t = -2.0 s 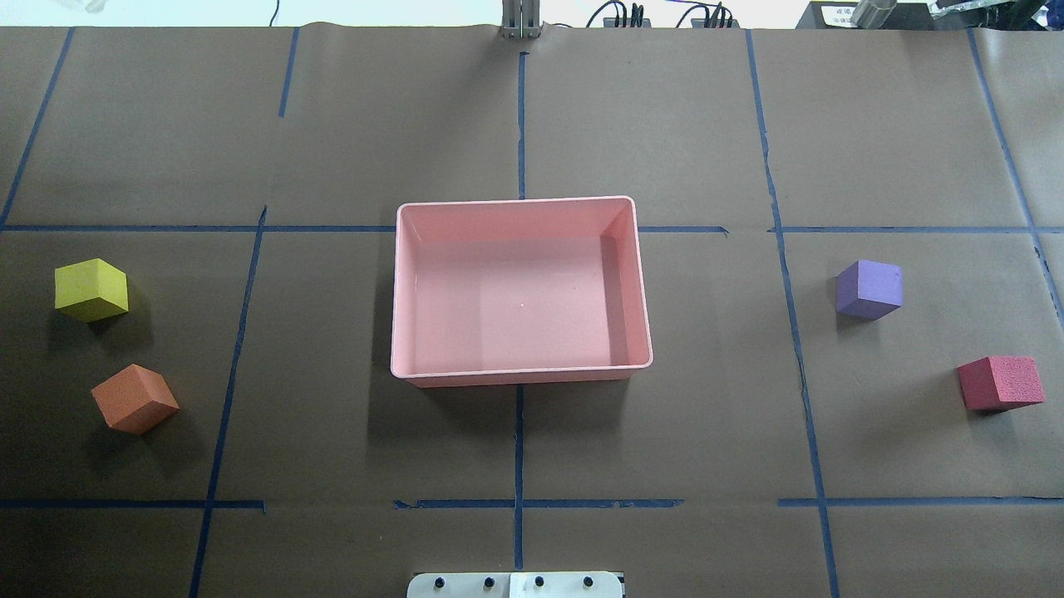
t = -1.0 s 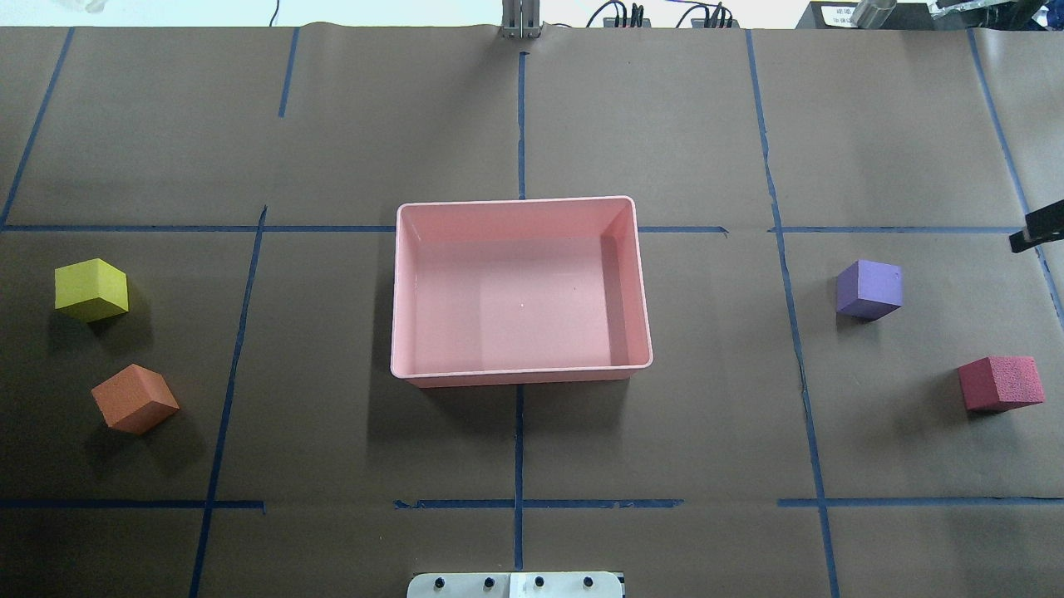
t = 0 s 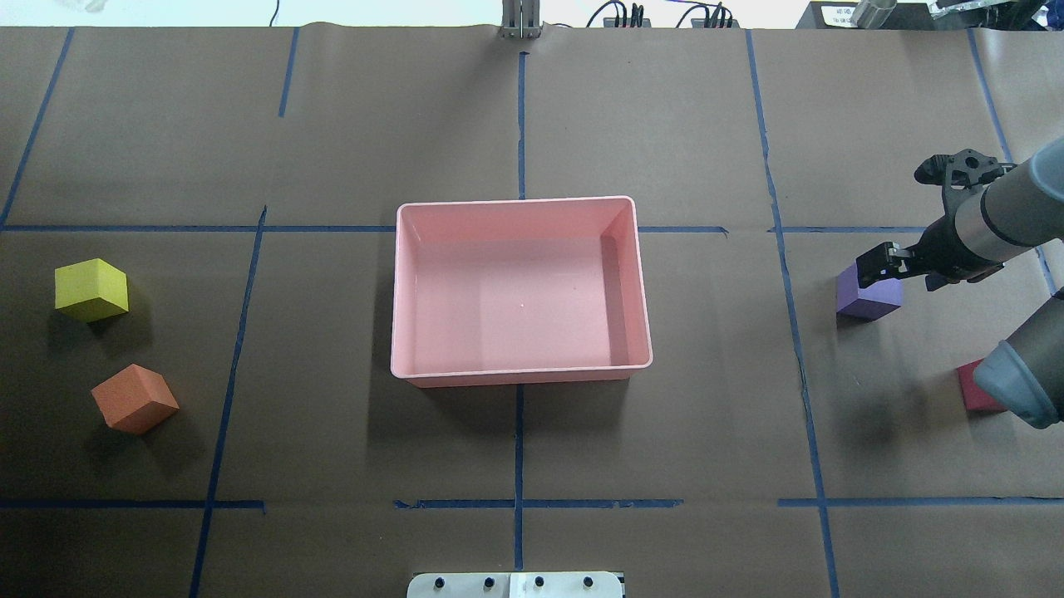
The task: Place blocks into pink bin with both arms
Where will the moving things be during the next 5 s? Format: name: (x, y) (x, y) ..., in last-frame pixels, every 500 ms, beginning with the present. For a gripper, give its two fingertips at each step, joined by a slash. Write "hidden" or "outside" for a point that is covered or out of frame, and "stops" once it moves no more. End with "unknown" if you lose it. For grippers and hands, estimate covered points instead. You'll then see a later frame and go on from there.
purple block: (870, 289) (870, 289) (869, 290) (825, 265) (704, 231) (585, 267) (572, 296) (560, 326) (552, 344) stops
robot's left gripper: outside outside outside outside outside outside outside outside outside/(19, 251) (11, 279)/(77, 271) (46, 299)/(110, 291)
robot's right gripper: (861, 283)/(924, 285) (849, 299)/(910, 300) (840, 307)/(893, 307) (802, 282)/(841, 281) (680, 230)/(720, 235) (557, 285)/(602, 293) (518, 329)/(584, 338) (556, 261)/(625, 270) (695, 187)/(763, 186) (843, 167)/(906, 154) (872, 177)/(934, 163)

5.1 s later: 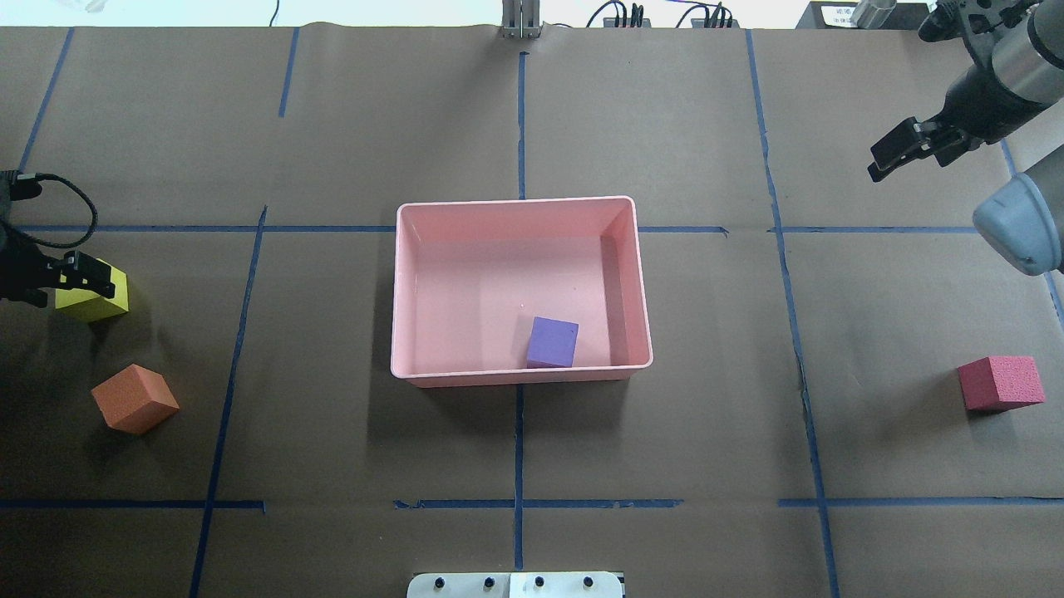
yellow block: (91, 289) (88, 291) (111, 268) (206, 173) (332, 207) (418, 278) (472, 322) stops
red block: (999, 384) (999, 384) (999, 384) (999, 384) (999, 384) (999, 384) (999, 384) (999, 384) (1002, 383) (1005, 382) (949, 348)
robot's left gripper: (47, 302)/(111, 294) (63, 310)/(115, 304) (106, 277)/(141, 275) (193, 200)/(228, 200) (355, 235)/(393, 234) (411, 279)/(469, 279) (408, 281)/(479, 281) stops
robot's right gripper: (874, 179)/(936, 164) (880, 185)/(942, 170) (893, 197)/(954, 181) (984, 232)/(1043, 211) outside outside (1016, 321)/outside (983, 349)/(1044, 340) (987, 385)/(1047, 373) (986, 396)/(1030, 386) (930, 364)/(967, 354)

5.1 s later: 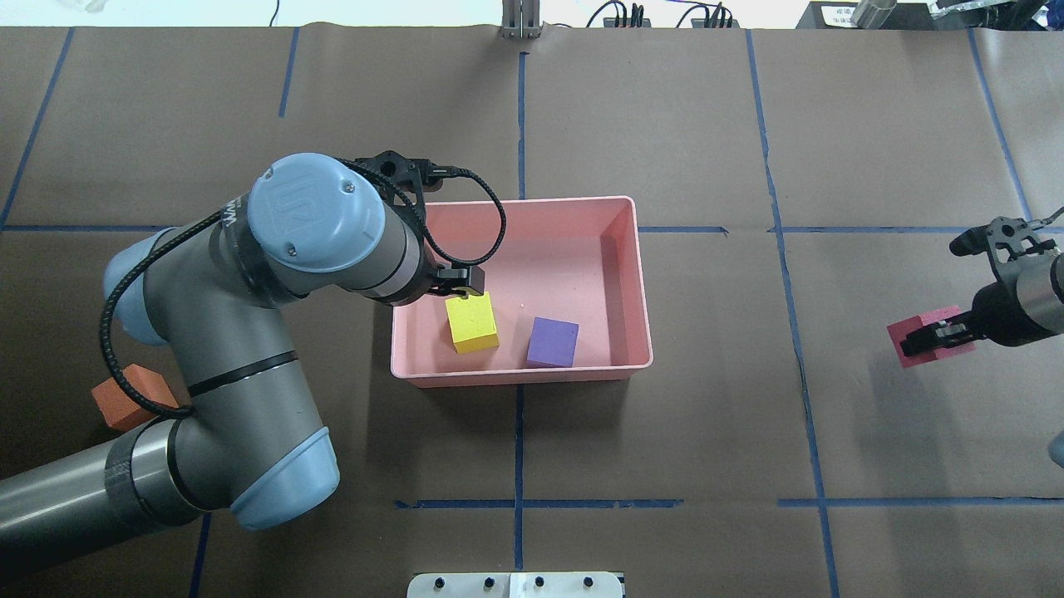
red block: (929, 336) (812, 271) (649, 266) (615, 278) (593, 286) stops
robot's left gripper: (393, 286)/(463, 290) (302, 266)/(369, 287) (164, 255)/(228, 288) (91, 285)/(150, 323) (83, 303)/(132, 347) (109, 354)/(143, 405) (115, 378)/(145, 431) (111, 379)/(142, 432) (111, 380)/(142, 431) (112, 380)/(143, 430) (120, 379)/(150, 428)
robot's right gripper: (904, 348)/(941, 340) (778, 280)/(821, 279) (614, 270)/(660, 276) (551, 292)/(615, 301) (552, 296)/(619, 304) (562, 300)/(630, 308) (569, 302)/(637, 310) (574, 304)/(642, 313) stops

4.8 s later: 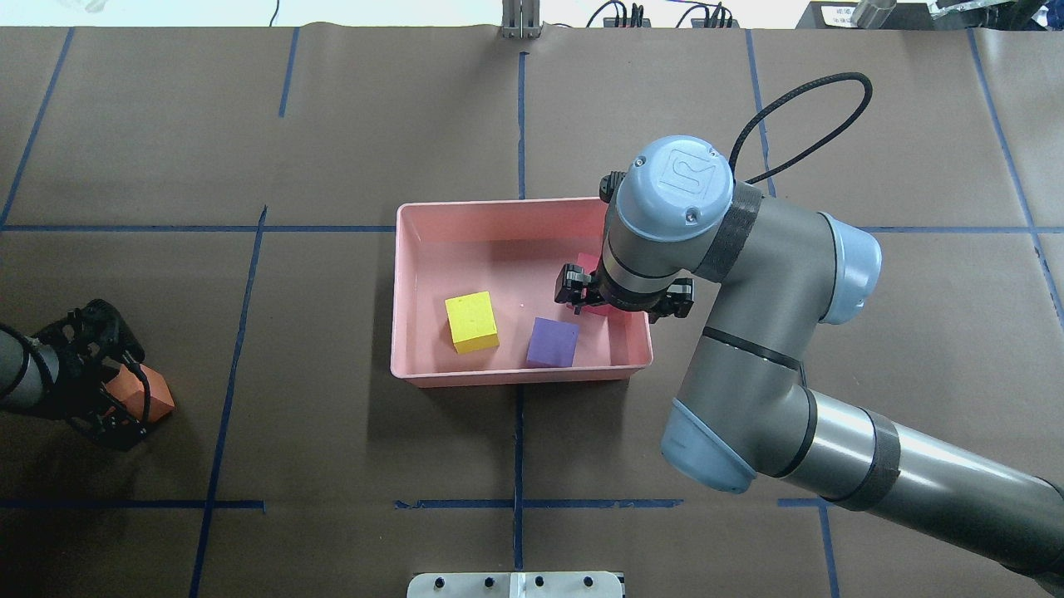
orange block: (133, 397) (142, 399) (165, 382) (223, 328) (306, 285) (512, 277) (511, 266) (509, 254) stops
robot's left gripper: (116, 379)/(147, 429) (125, 383)/(151, 425) (130, 384)/(150, 414) (198, 328)/(229, 352) (336, 274)/(378, 283) (452, 244)/(510, 247) (358, 220)/(427, 237) (129, 157)/(189, 187) outside outside outside
robot's right gripper: (580, 309)/(647, 317) (581, 309)/(649, 317) (580, 309)/(648, 317) (596, 302)/(665, 306) (686, 251)/(755, 245) (805, 223)/(871, 207) (927, 220)/(988, 198) outside outside outside outside

